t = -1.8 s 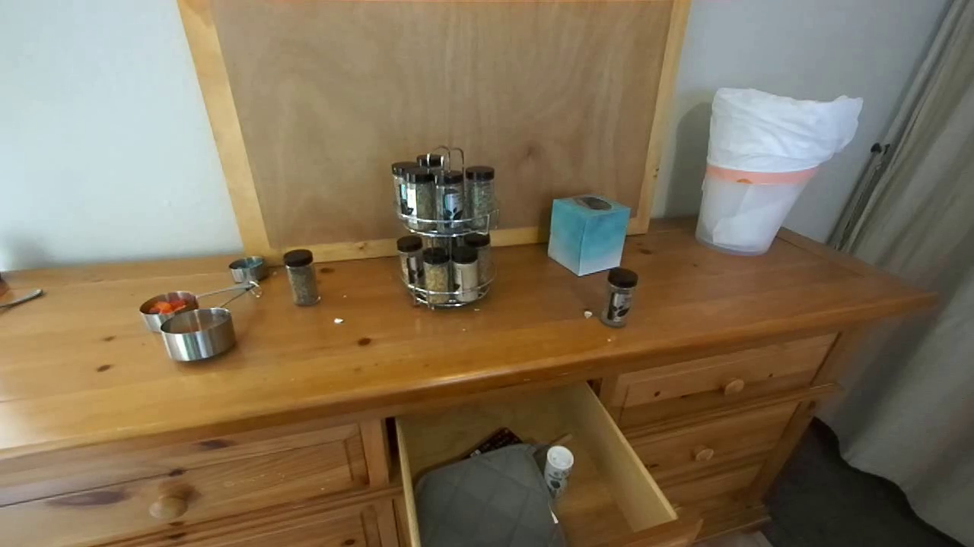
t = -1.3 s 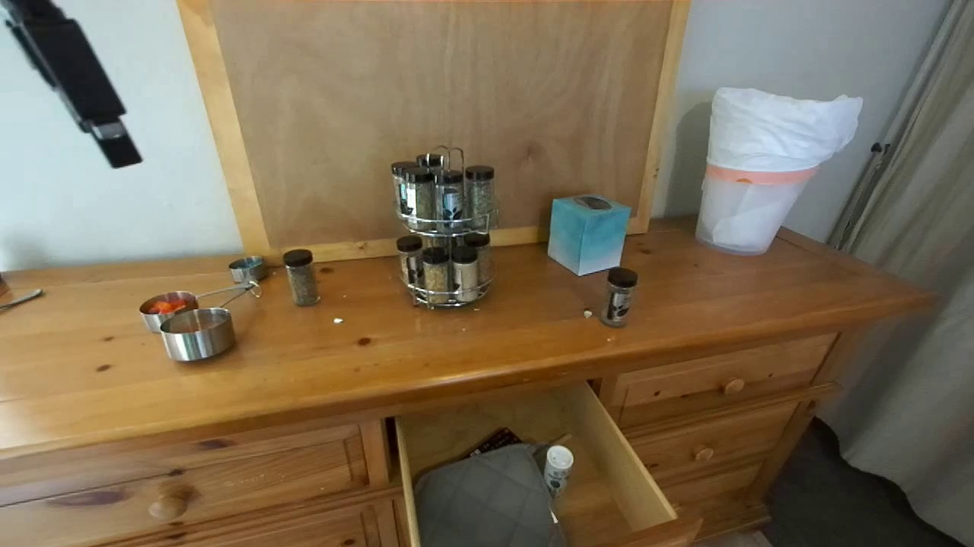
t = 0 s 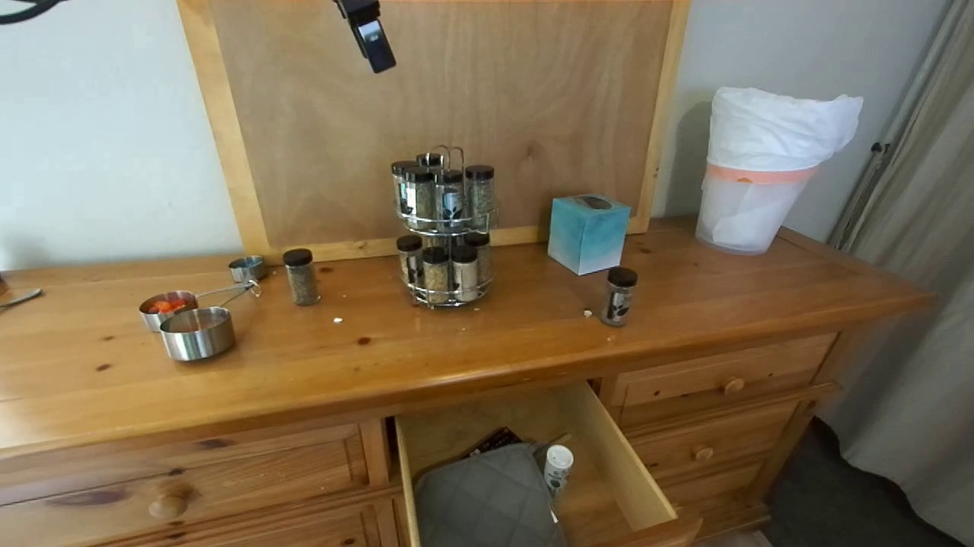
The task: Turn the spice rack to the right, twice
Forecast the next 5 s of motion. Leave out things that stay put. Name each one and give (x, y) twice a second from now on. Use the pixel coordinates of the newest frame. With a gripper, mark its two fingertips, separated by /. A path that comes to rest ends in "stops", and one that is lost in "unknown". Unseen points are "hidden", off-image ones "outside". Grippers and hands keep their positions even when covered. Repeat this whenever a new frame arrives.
gripper: (388, 67)/(377, 54) (411, 71)/(394, 57) (464, 114)/(432, 89) (486, 117)/(446, 97) (490, 137)/(459, 123) (485, 150)/(463, 139) (475, 153)/(457, 144) (467, 158)/(458, 153) (461, 156)/(460, 154) stops

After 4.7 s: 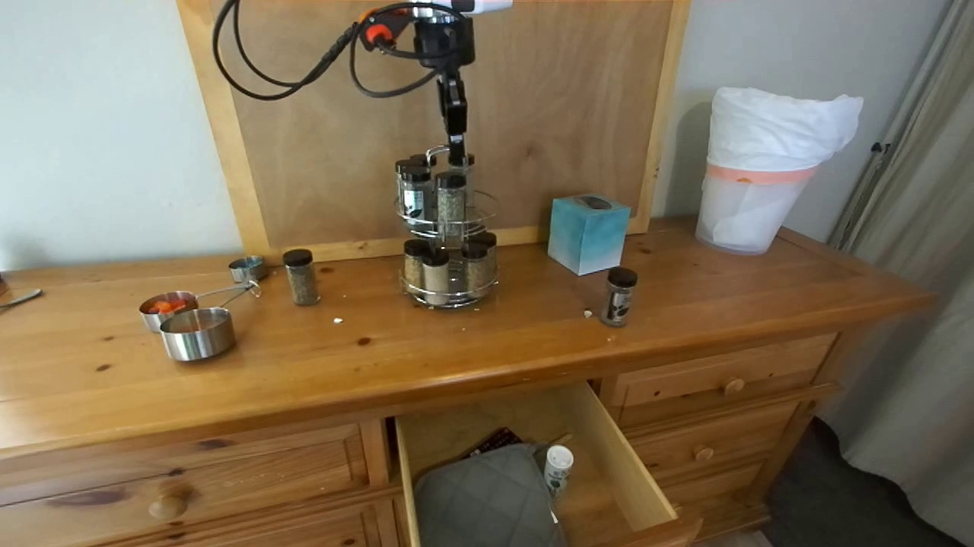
gripper: (460, 157)/(460, 156) (452, 159)/(452, 159) (454, 159)/(455, 159) (452, 159)/(456, 158) (439, 160)/(470, 155) (413, 115)/(463, 108) (416, 71)/(454, 60) (446, 86)/(458, 70) (434, 97)/(423, 81) (425, 97)/(393, 85) (459, 80)/(410, 78)

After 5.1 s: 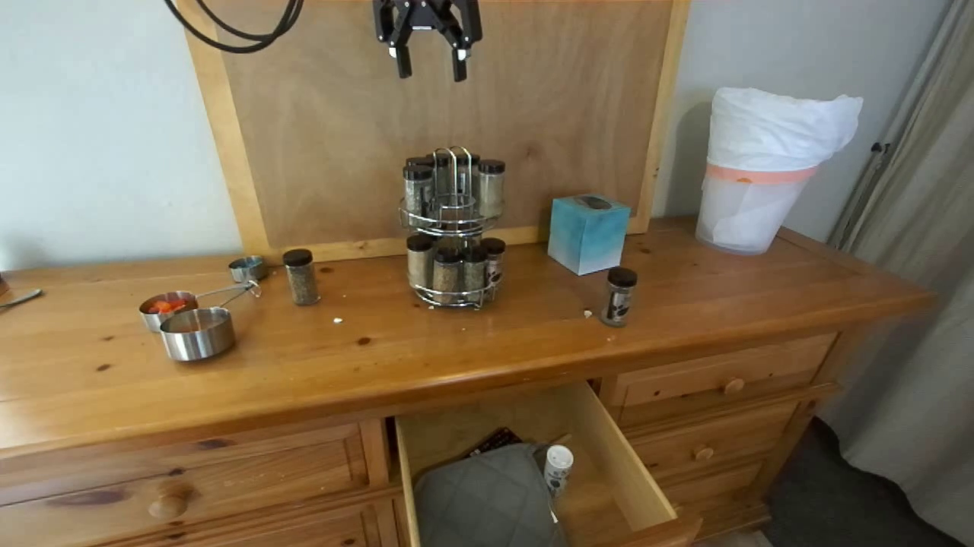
gripper: (461, 80)/(410, 78) (443, 98)/(387, 92) (445, 103)/(385, 98) (451, 105)/(392, 103) (450, 106)/(391, 105) (452, 127)/(395, 129) (451, 146)/(409, 150) (454, 147)/(412, 151) (458, 152)/(423, 156) (459, 161)/(434, 164) (457, 164)/(439, 165)

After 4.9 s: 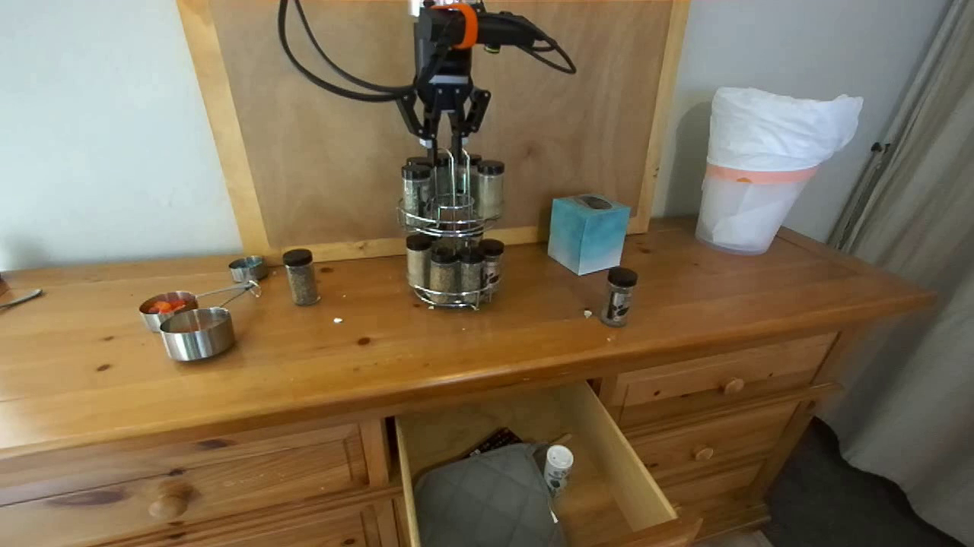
gripper: (458, 163)/(436, 165) (451, 165)/(449, 165) (444, 169)/(443, 169) (435, 171)/(433, 171) (449, 159)/(426, 159) (472, 145)/(420, 148) (470, 145)/(418, 148) (463, 147)/(423, 150) (456, 145)/(425, 147) (455, 149)/(427, 151) (451, 157)/(433, 159)

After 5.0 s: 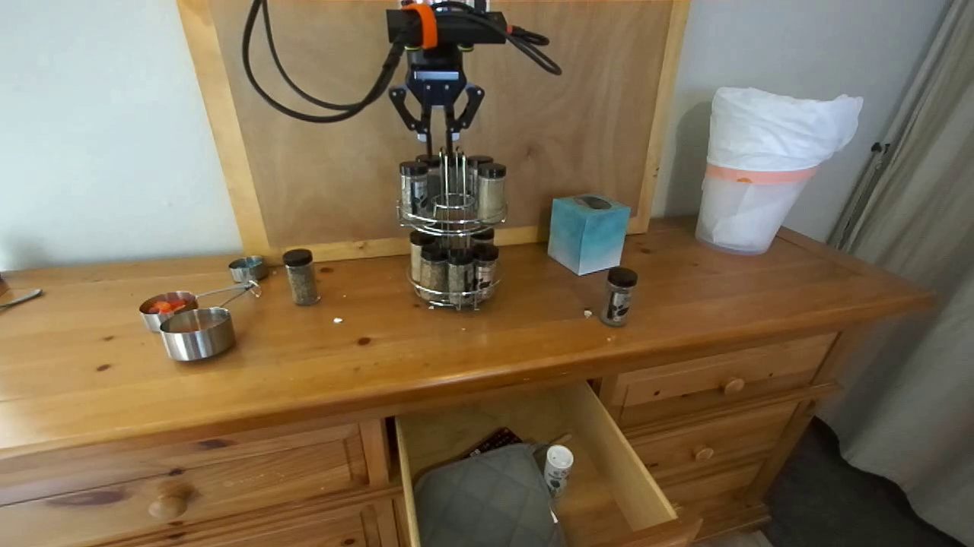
gripper: (451, 157)/(433, 159) (448, 163)/(445, 164) (449, 163)/(446, 163) (452, 164)/(449, 164) (454, 164)/(452, 163) (455, 170)/(446, 168) (457, 176)/(427, 168) (465, 164)/(424, 154) (466, 159)/(424, 149) (456, 160)/(417, 145) (449, 157)/(414, 137)

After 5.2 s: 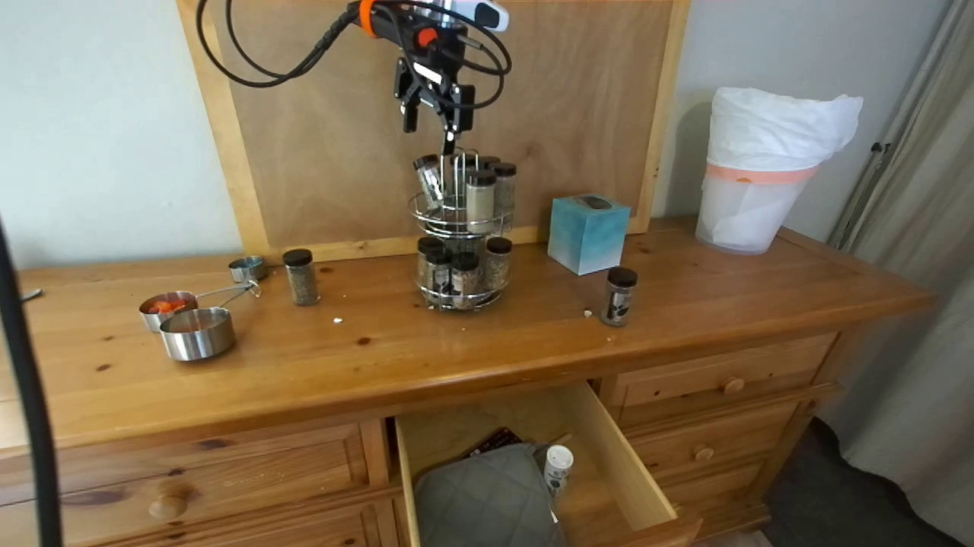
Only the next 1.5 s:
gripper: (447, 155)/(413, 135) (447, 152)/(412, 132) (439, 110)/(390, 103) (404, 67)/(341, 69)

